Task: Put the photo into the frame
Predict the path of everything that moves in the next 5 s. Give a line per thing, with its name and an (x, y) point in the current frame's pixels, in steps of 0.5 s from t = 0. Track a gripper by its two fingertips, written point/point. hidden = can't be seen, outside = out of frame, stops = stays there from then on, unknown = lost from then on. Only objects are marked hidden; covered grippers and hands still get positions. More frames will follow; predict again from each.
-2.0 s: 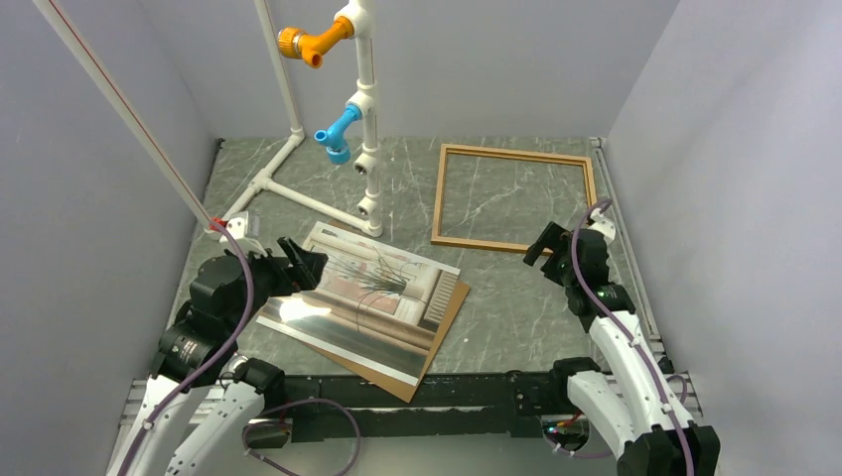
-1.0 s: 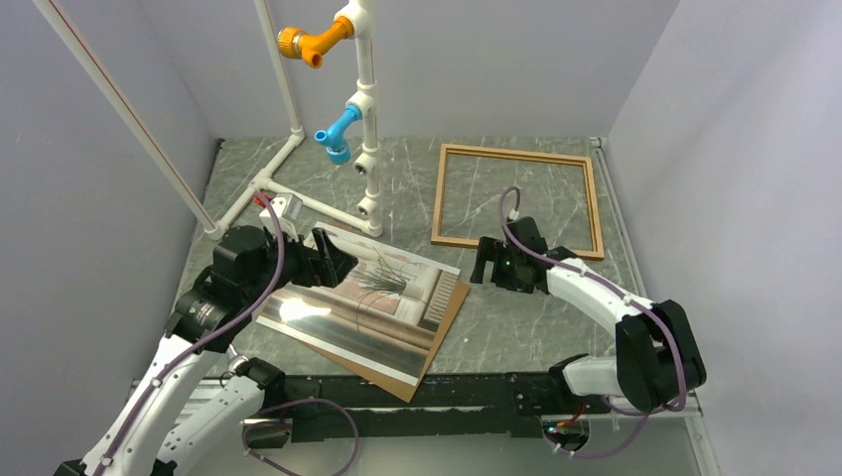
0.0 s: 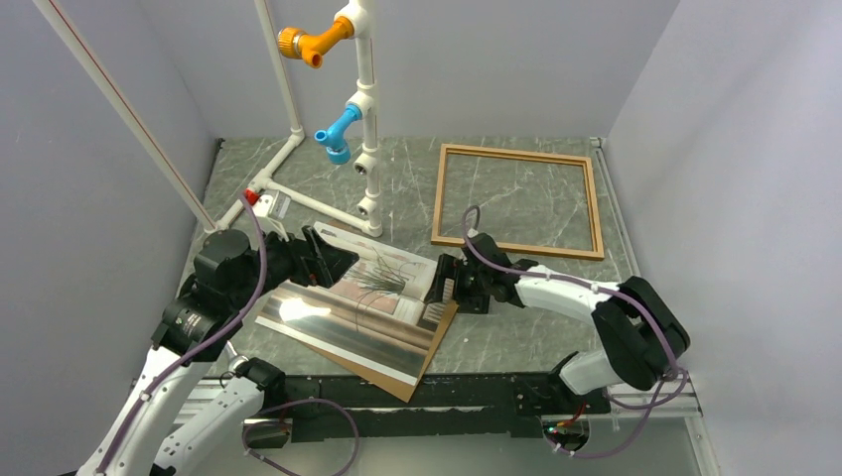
wooden picture frame: (517, 200) (517, 200) (517, 200) (518, 200) (519, 199) (533, 224) (551, 257) (555, 266) (555, 266) (555, 266) (505, 241)
printed photo: (359, 298) (338, 298) (338, 298) (338, 298) (338, 298) (338, 298) (338, 298) (338, 298) (338, 298) (338, 298) (331, 304)
brown backing board: (364, 309) (344, 306) stops
clear plastic sheet: (359, 298) (338, 298) (338, 298) (338, 298) (338, 298) (338, 298) (338, 298) (338, 298) (338, 298) (338, 298) (331, 304)
robot's right gripper: (425, 301)/(456, 310) (401, 291)/(432, 302) (431, 289)/(464, 297) (434, 221)/(468, 224) (436, 227)/(445, 227) (459, 246)/(462, 245) (477, 298)/(482, 298) (468, 296)/(506, 301) (495, 301)/(528, 324) (505, 322)/(526, 342) (521, 308)/(525, 311)

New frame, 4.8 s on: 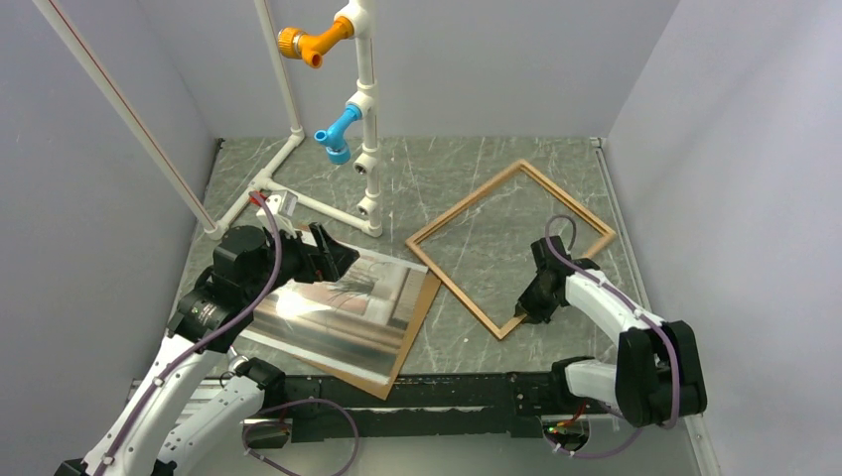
wooden picture frame: (510, 247) (493, 228) (503, 221) (505, 220) (505, 220) (505, 220) (505, 220) (514, 219) (516, 229) (514, 237) (516, 237)
robot's right gripper: (518, 316)/(522, 319) (528, 291)/(532, 293) (542, 281)/(547, 284) (533, 266)/(562, 281) (492, 258)/(529, 265) (445, 258)/(480, 255) (419, 231)/(452, 234) (428, 238)/(444, 239) (457, 278)/(463, 278) (455, 296)/(474, 293) (456, 281)/(462, 280)

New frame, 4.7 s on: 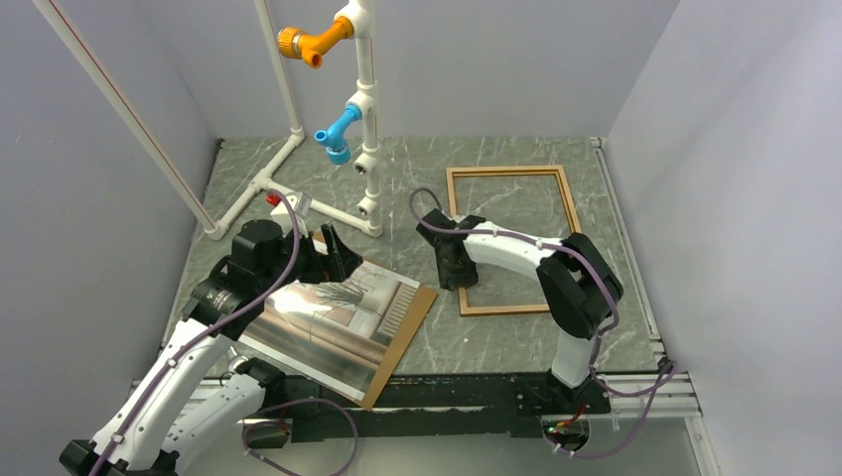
robot's left gripper: (328, 257)/(361, 258) (328, 259)/(361, 260) (329, 260)/(362, 260) (335, 290)/(367, 286) (328, 320)/(360, 310) (301, 334)/(337, 319) (289, 352)/(326, 333) (299, 353)/(334, 334) (304, 351)/(340, 336) (330, 338)/(364, 325) (342, 333)/(376, 322)
robot's right gripper: (452, 287)/(465, 286) (459, 278)/(464, 278) (448, 276)/(475, 274) (436, 277)/(469, 277) (413, 286)/(444, 286) (390, 279)/(420, 278) (389, 284)/(419, 283) (388, 285)/(417, 284) (392, 283)/(420, 284) (409, 276)/(436, 282) (397, 274)/(421, 280)

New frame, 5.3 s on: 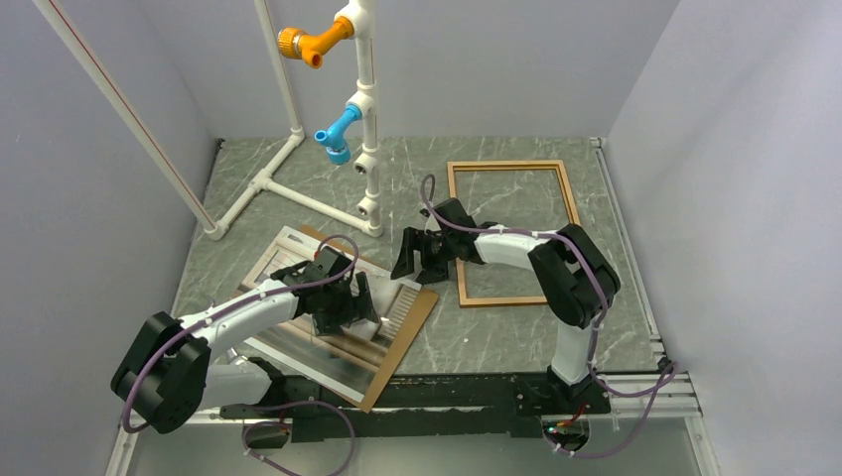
printed photo: (322, 309) (322, 309) (322, 309) (322, 309) (322, 309) (322, 309) (322, 309) (322, 309) (329, 307) (339, 303) (342, 302)
clear plastic sheet: (322, 309) (322, 309) (322, 309) (322, 309) (322, 309) (322, 309) (322, 309) (322, 309) (329, 307) (339, 303) (342, 302)
robot's right gripper: (390, 277)/(413, 283) (387, 270)/(408, 275) (396, 291)/(417, 298) (396, 284)/(417, 292) (391, 272)/(414, 278) (388, 273)/(410, 279) (385, 285)/(404, 288) (403, 291)/(406, 293) (418, 278)/(418, 278) (425, 274)/(446, 282) (417, 275)/(436, 284)

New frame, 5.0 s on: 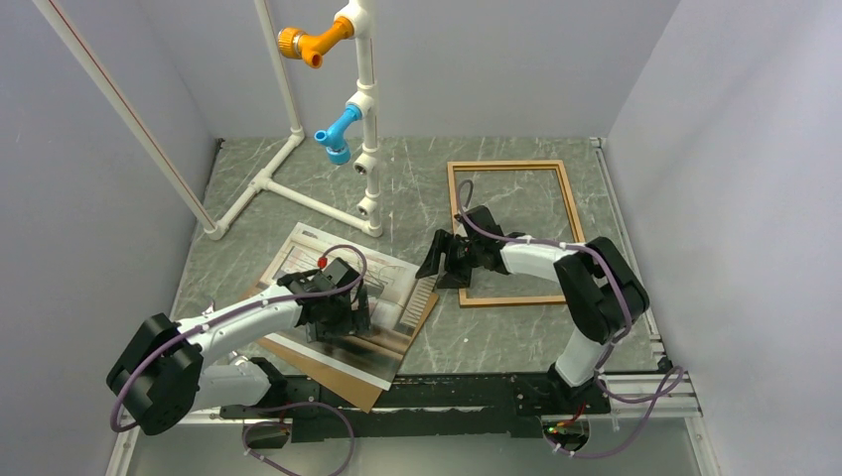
clear plastic sheet: (342, 302) (342, 302) (342, 302) (342, 302) (342, 302) (342, 302) (358, 313) (402, 322) (436, 308) (460, 278) (487, 247)
robot's left gripper: (331, 341)/(368, 335) (331, 341)/(368, 335) (330, 341)/(368, 335) (330, 341)/(367, 335) (330, 341)/(367, 335) (331, 340)/(368, 334) (335, 320)/(369, 313) (336, 319)/(371, 313) (336, 323)/(371, 316) stops
robot's right gripper: (417, 275)/(436, 284) (419, 271)/(438, 282) (415, 264)/(433, 274) (412, 268)/(429, 278) (412, 270)/(418, 278) (409, 279)/(410, 279) (429, 288)/(430, 288) (485, 293)/(485, 293) (512, 282)/(512, 283) (532, 246)/(533, 246) (543, 217)/(543, 217)

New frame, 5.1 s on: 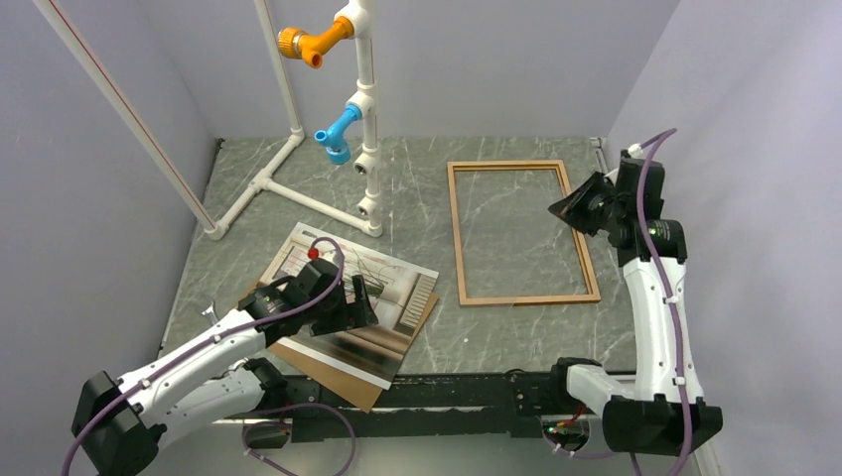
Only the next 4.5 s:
clear plastic sheet: (500, 241) (522, 222) (513, 260) (496, 291) (480, 305) (477, 310) (476, 313) (476, 314) (474, 315) (470, 318)
robot's left gripper: (341, 327)/(376, 320) (342, 329)/(377, 322) (344, 329)/(379, 322) (346, 331)/(380, 324) (344, 329)/(378, 322) (345, 330)/(379, 321) (345, 330)/(379, 322) (363, 328)/(394, 319) (375, 328)/(405, 318) (371, 328)/(401, 318)
robot's right gripper: (551, 208)/(552, 208) (577, 178)/(578, 178) (568, 224)/(568, 224) (552, 259)/(553, 259) (524, 274)/(536, 292) (536, 266)/(559, 293) (546, 231)/(572, 256) (508, 232)/(530, 252) (485, 245)/(507, 262) (466, 273)/(488, 284)

